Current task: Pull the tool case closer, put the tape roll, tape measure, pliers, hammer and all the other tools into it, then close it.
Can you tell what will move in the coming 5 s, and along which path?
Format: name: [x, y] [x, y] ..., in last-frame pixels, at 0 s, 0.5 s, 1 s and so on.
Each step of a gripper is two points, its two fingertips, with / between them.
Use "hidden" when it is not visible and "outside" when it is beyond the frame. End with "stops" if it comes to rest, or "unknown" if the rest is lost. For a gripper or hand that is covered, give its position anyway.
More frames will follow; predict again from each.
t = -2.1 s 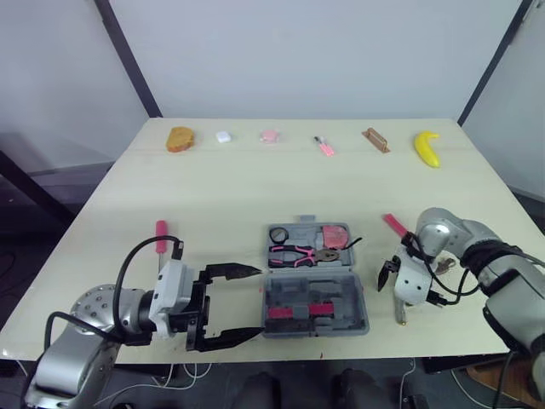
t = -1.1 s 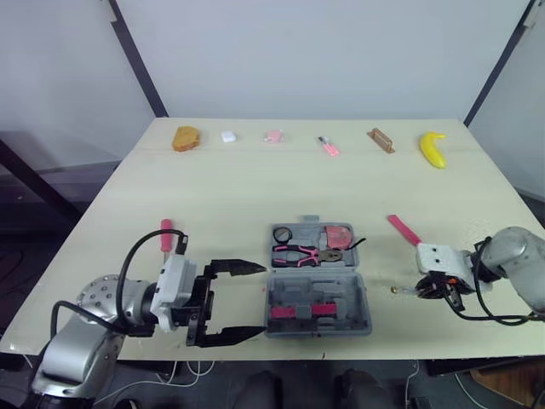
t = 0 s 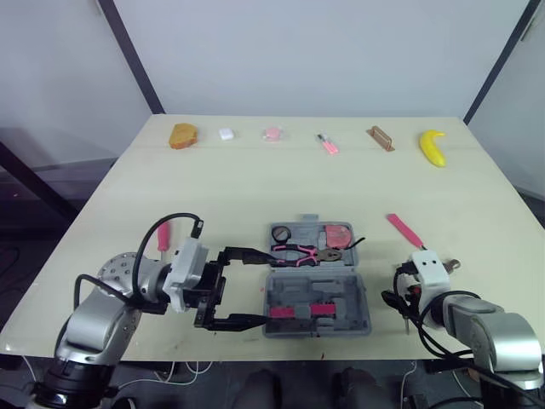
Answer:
clear voltage tester screwdriver: [400, 298] [400, 298] [399, 297] [398, 296] [378, 289] [332, 273] [313, 275] [305, 281] stops
left gripper: [282, 261]/[274, 319] [276, 265]/[270, 323] [275, 262]/[269, 320] [274, 260]/[269, 318] [264, 257]/[260, 312] [241, 253]/[240, 303] [229, 254]/[230, 302] [222, 255]/[222, 301] stops
right gripper: [381, 293]/[417, 287] [383, 291]/[423, 287] [387, 293]/[414, 289] [391, 294]/[405, 290] [375, 290]/[380, 285] [329, 278]/[332, 271] [313, 281]/[315, 273] [307, 285]/[307, 278] stops

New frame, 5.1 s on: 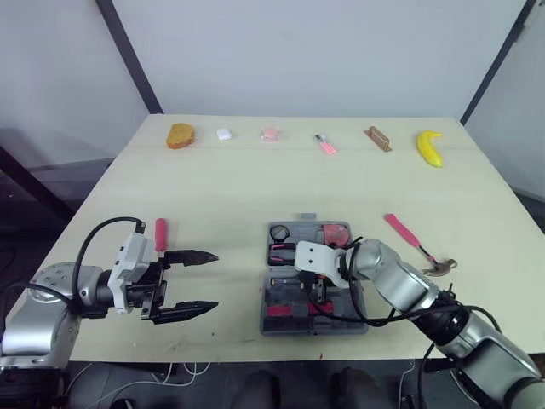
pink-handled hammer: [419, 245] [419, 245] [419, 245] [419, 245] [419, 245] [419, 245] [419, 246] [422, 246] [416, 249] [380, 261] [343, 273]
left gripper: [219, 258]/[219, 303] [203, 256]/[214, 291] [179, 258]/[202, 281] [129, 284]/[163, 294] [128, 286]/[161, 296] [189, 268]/[210, 295] [241, 251]/[252, 294] [257, 243]/[262, 292] [256, 243]/[260, 292] [245, 247]/[247, 296] [235, 252]/[234, 300]
right gripper: [302, 285]/[303, 279] [323, 267]/[324, 262] [358, 259]/[361, 256] [426, 299]/[457, 289] [454, 313]/[490, 305] [434, 289]/[464, 277] [419, 267]/[442, 253] [422, 259]/[438, 249] [421, 259]/[426, 254] [390, 268]/[393, 261] [359, 276]/[361, 269]

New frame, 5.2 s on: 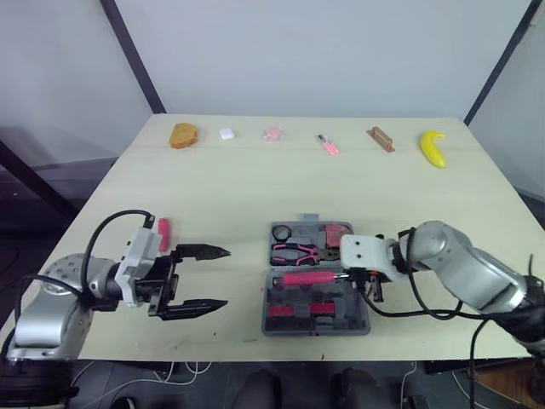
pink-handled hammer: [329, 278] [320, 292] [313, 293] [309, 294] [308, 295] [308, 296] [309, 295] [311, 295] stops
left gripper: [231, 254]/[228, 302] [230, 259]/[227, 306] [229, 259]/[226, 306] [228, 259]/[225, 307] [228, 260]/[225, 308] [227, 260]/[225, 308] [215, 261]/[220, 303] [165, 275]/[190, 296] [119, 285]/[154, 291] [123, 267]/[159, 266] [135, 257]/[168, 253]
right gripper: [347, 279]/[347, 272] [335, 292]/[335, 284] [326, 295]/[326, 287] [321, 296]/[321, 288] [319, 298]/[319, 288] [306, 290]/[307, 285] [320, 275]/[322, 269] [401, 284]/[415, 274] [430, 320]/[458, 299] [398, 309]/[417, 277] [368, 300]/[380, 259]

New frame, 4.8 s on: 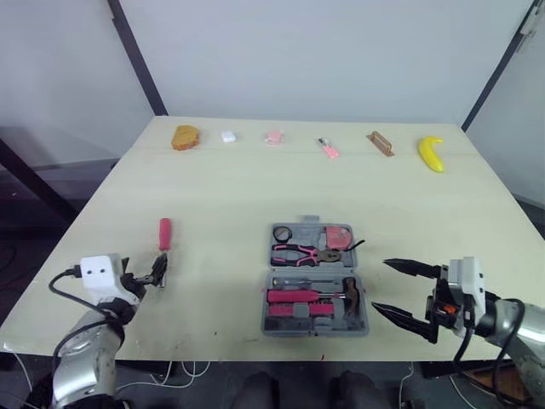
pink-handled screwdriver: [163, 251] [168, 256] [172, 260] [182, 268] [199, 283] [214, 294] stops
left gripper: [129, 257]/[166, 252] [146, 257]/[172, 254] [163, 256]/[178, 256] [180, 261]/[189, 262] [198, 276]/[207, 277] [208, 285]/[223, 286] [201, 270]/[232, 277] [228, 244]/[232, 278] [235, 263]/[207, 290] [230, 266]/[186, 282] [230, 269]/[201, 274]
right gripper: [371, 302]/[383, 262] [363, 297]/[374, 254] [356, 291]/[365, 247] [351, 291]/[360, 245] [351, 301]/[359, 254] [353, 312]/[360, 263] [364, 321]/[365, 270] [365, 318]/[367, 268] [370, 316]/[372, 268] [370, 316]/[374, 268] [364, 310]/[370, 263]

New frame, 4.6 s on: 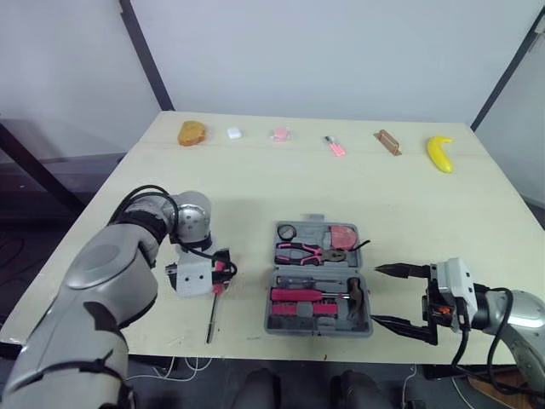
pink-handled screwdriver: [216, 295] [218, 294] [219, 293] [223, 284] [225, 252] [228, 236] [208, 253] [203, 278] [209, 290] stops
left gripper: [229, 266]/[182, 279] [230, 269]/[206, 273] [228, 270]/[216, 271] [228, 264]/[216, 266] [225, 240]/[218, 247] [224, 233]/[229, 241] [206, 250]/[214, 256] [201, 275]/[209, 279] [207, 285]/[217, 289] [196, 283]/[222, 290] [195, 284]/[231, 289]
right gripper: [370, 316]/[374, 268] [363, 308]/[369, 262] [360, 311]/[367, 263] [359, 312]/[364, 264] [359, 313]/[364, 265] [356, 310]/[362, 261] [362, 310]/[367, 264] [367, 305]/[373, 260] [370, 305]/[376, 260] stops

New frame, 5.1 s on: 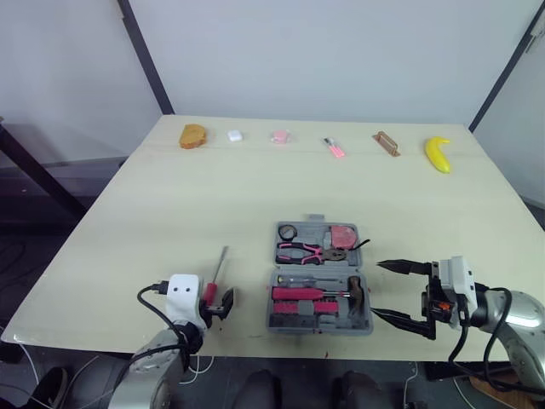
pink-handled screwdriver: [211, 289] [211, 289] [212, 289] [244, 279] [290, 285] [307, 309] [314, 319] [319, 321] stops
left gripper: [196, 285]/[233, 288] [209, 284]/[221, 285] [209, 284]/[219, 286] [249, 270]/[255, 278] [292, 279]/[296, 289] [310, 305]/[310, 315] [318, 316]/[317, 325] [323, 312]/[323, 332] [324, 305]/[325, 336] [324, 303]/[326, 325] [327, 308]/[330, 314]
right gripper: [370, 308]/[376, 264] [370, 310]/[376, 266] [367, 309]/[373, 265] [368, 310]/[373, 265] [379, 314]/[386, 269] [389, 319]/[395, 275] [393, 328]/[399, 282] [394, 332]/[401, 285] [394, 330]/[401, 284] stops

